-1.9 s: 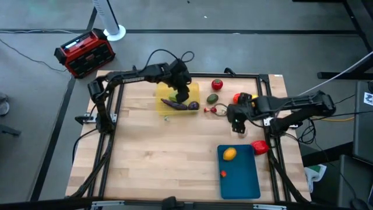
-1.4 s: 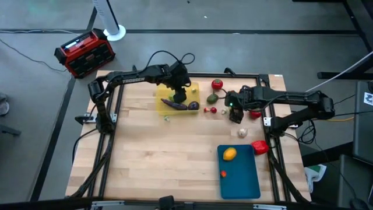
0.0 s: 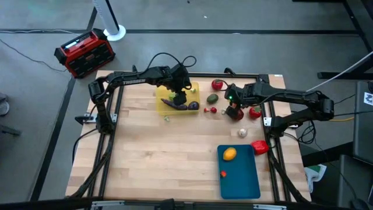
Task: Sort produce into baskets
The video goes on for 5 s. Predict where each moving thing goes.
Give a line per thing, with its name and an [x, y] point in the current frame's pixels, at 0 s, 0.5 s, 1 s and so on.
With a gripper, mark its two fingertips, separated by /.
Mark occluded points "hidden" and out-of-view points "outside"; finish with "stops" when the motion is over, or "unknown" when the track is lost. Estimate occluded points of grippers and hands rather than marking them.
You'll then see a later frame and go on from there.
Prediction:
dark red apple: [236, 113] [235, 113] [235, 113] [233, 113] [228, 116] [226, 136] hidden hidden hidden hidden hidden
robot's left gripper: [185, 89]/[186, 95] [185, 89]/[186, 95] [185, 89]/[186, 95] [185, 89]/[186, 95] [185, 89]/[186, 95] [185, 89]/[186, 95] [185, 89]/[186, 95] [185, 88]/[186, 95] [177, 97]/[178, 103] [167, 109]/[171, 114] [163, 116]/[169, 120]
robot's right gripper: [230, 110]/[239, 99] [231, 113]/[241, 105] [230, 116]/[241, 109] [232, 116]/[240, 111] [223, 122]/[231, 115] [224, 142]/[229, 132] [233, 166]/[236, 154] [237, 172]/[239, 159] [239, 177]/[240, 161] stops

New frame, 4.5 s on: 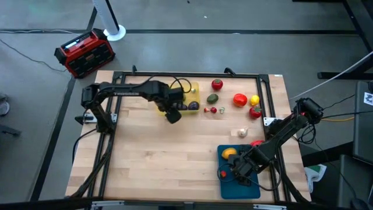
robot's left gripper: [167, 109]/[171, 114] [163, 116]/[169, 120] [163, 117]/[170, 120] [164, 116]/[170, 118] [166, 116]/[169, 117] [173, 121]/[175, 122] [192, 111]/[194, 113] [188, 97]/[190, 99] [185, 89]/[189, 94] stops
robot's right gripper: [238, 177]/[239, 161] [236, 176]/[237, 160] [236, 175]/[237, 159] [236, 175]/[237, 159] [236, 175]/[237, 159] [238, 167]/[240, 150] [230, 148]/[233, 132] [223, 126]/[228, 112] [223, 112]/[228, 98] [219, 115]/[224, 102] [220, 108]/[226, 98]

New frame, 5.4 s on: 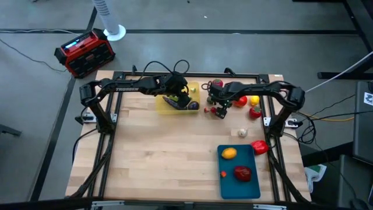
robot's right gripper: [221, 111]/[225, 104] [221, 110]/[223, 106] [221, 109]/[223, 107] [219, 104]/[220, 102] [201, 92]/[203, 89] [198, 89]/[199, 87] [196, 91]/[198, 87] [200, 96]/[204, 90] [209, 109]/[213, 103] [213, 111]/[217, 105] [213, 113]/[215, 109]

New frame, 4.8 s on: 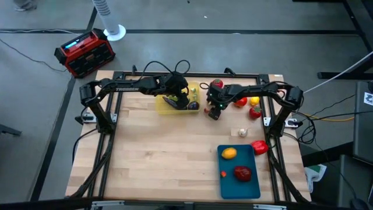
robot's right gripper: [212, 113]/[216, 108] [213, 112]/[214, 109] [205, 108]/[207, 106] [195, 99]/[197, 96] [195, 99]/[197, 95] [198, 100]/[202, 92] [209, 100]/[211, 91] [212, 100]/[213, 91] [214, 103]/[214, 94] [218, 103]/[218, 97] [223, 107]/[224, 100]

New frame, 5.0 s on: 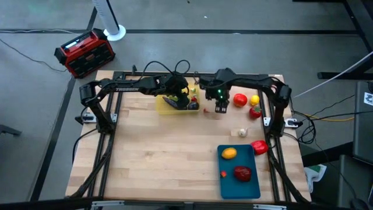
robot's left gripper: [186, 88]/[188, 94] [187, 91]/[189, 97] [189, 97]/[191, 103] [193, 101]/[195, 108] [204, 105]/[204, 112] [210, 97]/[211, 104] [214, 98]/[215, 104] [211, 105]/[210, 112] [211, 104]/[210, 111] [209, 106]/[208, 112] [206, 108]/[205, 113]
robot's right gripper: [223, 107]/[224, 100] [226, 132]/[227, 124] [233, 165]/[231, 156] [229, 172]/[228, 161] [235, 173]/[234, 159] [232, 160]/[232, 146] [231, 141]/[233, 126] [230, 135]/[232, 121] stops

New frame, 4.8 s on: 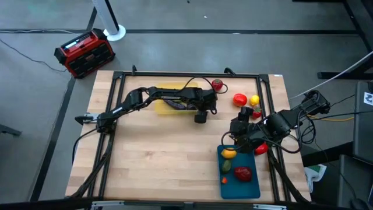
robot's left gripper: [207, 107]/[207, 113] [207, 109]/[206, 112] [207, 106]/[206, 109] [193, 98]/[193, 102] [190, 93]/[190, 97] [187, 92]/[186, 99] [191, 93]/[191, 100] [196, 86]/[196, 93] [203, 79]/[203, 85] [201, 74]/[201, 80] [196, 74]/[196, 79]
robot's right gripper: [229, 136]/[232, 121] [229, 136]/[232, 121] [229, 134]/[232, 119] [229, 134]/[232, 119] [229, 134]/[232, 119] [228, 131]/[231, 117] [227, 110]/[231, 97] [223, 84]/[230, 73] [225, 74]/[234, 64] [221, 77]/[231, 66] [218, 84]/[225, 72]

